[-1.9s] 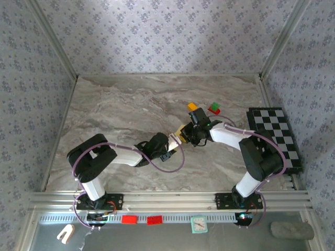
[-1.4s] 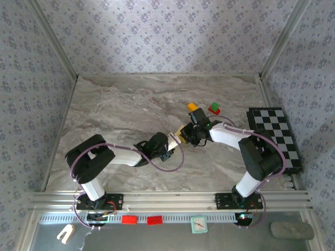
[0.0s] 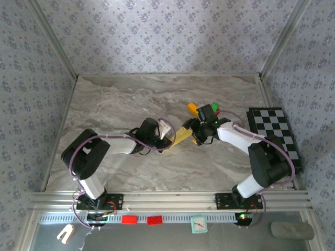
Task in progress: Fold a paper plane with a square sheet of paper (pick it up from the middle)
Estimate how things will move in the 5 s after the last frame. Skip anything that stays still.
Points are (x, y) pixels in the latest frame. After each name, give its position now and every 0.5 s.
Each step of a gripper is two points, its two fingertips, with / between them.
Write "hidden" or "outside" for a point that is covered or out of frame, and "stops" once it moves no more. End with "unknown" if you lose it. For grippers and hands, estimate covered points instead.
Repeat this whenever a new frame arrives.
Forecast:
yellow folded paper: (181, 136) (181, 136) (180, 136) (176, 135) (173, 131) stops
robot's right gripper: (185, 128)/(193, 139) (186, 128)/(194, 139) (186, 129)/(194, 139) (187, 130)/(194, 136) (178, 133)/(183, 136) (171, 132)/(175, 134) (168, 132)/(171, 133) stops

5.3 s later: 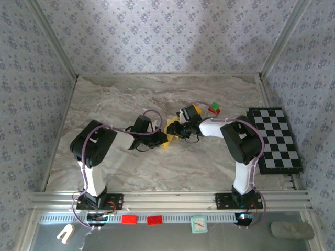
robot's left gripper: (168, 141)/(169, 141) (167, 143)/(167, 142) (166, 144)/(167, 144) (161, 140)/(163, 139) (167, 143)/(168, 142) stops

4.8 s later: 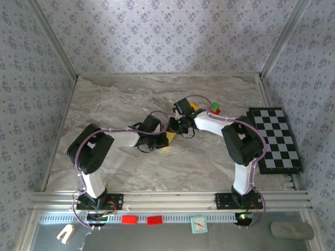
robot's right gripper: (168, 130)/(170, 131) (171, 134)/(173, 134) (173, 134)/(175, 135) (173, 134)/(176, 135) (173, 134)/(176, 135) (173, 134)/(175, 135) (170, 130)/(172, 130) (175, 124)/(178, 124) (178, 126)/(181, 127) stops

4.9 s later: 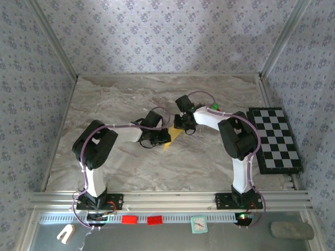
robot's left gripper: (169, 141)/(170, 141) (169, 141)/(170, 141) (169, 141)/(170, 141) (169, 141)/(170, 141) (170, 141)/(171, 140) (170, 141)/(171, 141) (171, 138)/(172, 138) (174, 136)/(175, 135) stops
robot's right gripper: (177, 126)/(181, 127) (180, 123)/(190, 123) (182, 125)/(190, 126) (183, 126)/(189, 127) (185, 126)/(189, 127) (186, 127)/(189, 127) (187, 127)/(189, 127) (186, 127)/(189, 127) (184, 122)/(186, 123) (179, 130)/(179, 130) (183, 129)/(183, 129)

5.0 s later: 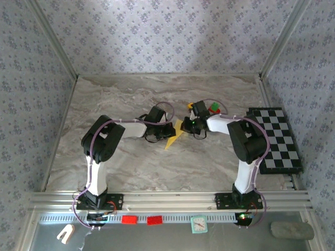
robot's left gripper: (175, 136)/(175, 136) (175, 136)/(175, 136) (174, 137)/(174, 137) (174, 137)/(175, 137) (177, 137)/(177, 137) (177, 138)/(177, 138) (174, 142)/(174, 142) (170, 149)/(170, 149) (167, 153)/(167, 153) (161, 158)/(161, 158) (135, 133)/(147, 130)
robot's right gripper: (183, 129)/(183, 129) (195, 120)/(195, 120) (182, 128)/(182, 128) (179, 130)/(179, 130) (179, 129)/(179, 129) (178, 129)/(179, 129) (179, 129)/(179, 129) (179, 129)/(179, 129) (178, 130)/(179, 130) (178, 129)/(178, 129) (171, 120)/(178, 121)

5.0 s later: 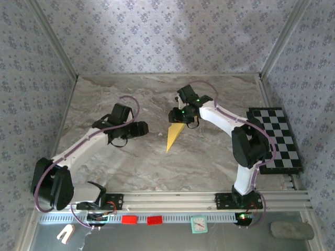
yellow folded paper: (174, 132) (174, 133) (174, 133) (176, 133) (176, 134) (173, 130) (158, 134) (150, 136) (152, 137) (154, 138) (157, 138)
robot's left gripper: (135, 133)/(146, 130) (113, 131)/(129, 125) (110, 134)/(127, 127) (111, 135)/(127, 128) (111, 135)/(127, 128) (111, 136)/(126, 128) (120, 135)/(131, 126) (140, 141)/(148, 135) (147, 138)/(156, 132) (149, 140)/(157, 135) (149, 142)/(157, 137)
robot's right gripper: (171, 120)/(178, 121) (168, 129)/(178, 129) (169, 132)/(178, 131) (176, 130)/(181, 130) (178, 131)/(181, 131) (173, 123)/(173, 123) (154, 129)/(154, 129) (156, 134)/(157, 134) (158, 135)/(160, 135) (161, 136)/(162, 136) (165, 137)/(165, 137)

